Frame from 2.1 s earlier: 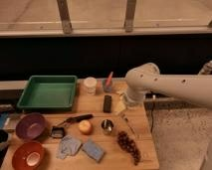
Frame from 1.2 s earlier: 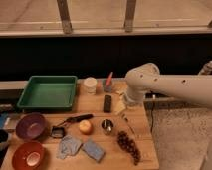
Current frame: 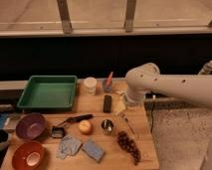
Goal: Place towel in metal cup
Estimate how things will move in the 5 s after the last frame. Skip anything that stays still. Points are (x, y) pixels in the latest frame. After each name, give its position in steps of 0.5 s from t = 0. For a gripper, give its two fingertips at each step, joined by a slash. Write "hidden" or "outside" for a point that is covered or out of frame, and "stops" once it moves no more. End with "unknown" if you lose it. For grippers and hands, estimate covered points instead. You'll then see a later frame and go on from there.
blue-grey towel: (69, 147) (69, 147) (69, 147) (69, 147) (69, 147) (69, 147) (69, 147) (69, 147) (69, 148) (68, 150) (66, 158)
robot's right gripper: (117, 115)/(136, 106) (110, 115)/(129, 105) (85, 118)/(102, 104) (76, 121)/(93, 105) (73, 129)/(89, 111) (66, 138)/(80, 118) (56, 149)/(69, 127) (55, 150)/(68, 128) (53, 158)/(67, 137) (55, 157)/(66, 141) (59, 151)/(62, 148)

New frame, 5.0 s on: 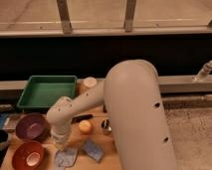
blue-grey towel: (66, 158) (66, 158) (70, 143) (82, 124) (95, 117) (99, 117) (100, 118) (104, 121) (106, 126) (105, 130) (109, 126)
robot's right gripper: (59, 151)/(62, 148) (60, 150)/(61, 148) (64, 137)/(64, 136) (73, 119)/(74, 118) (94, 109)/(95, 108) (94, 109)/(96, 108) (95, 110)/(96, 109) (100, 113)/(101, 112) (103, 117)/(104, 116) (104, 121)/(105, 120) (108, 116)/(109, 115)

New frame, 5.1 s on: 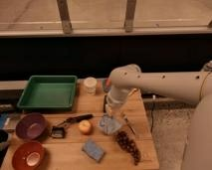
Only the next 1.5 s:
robot's right gripper: (109, 115)/(110, 114) (108, 116)/(109, 116) (104, 121)/(111, 117) (100, 120)/(117, 110)

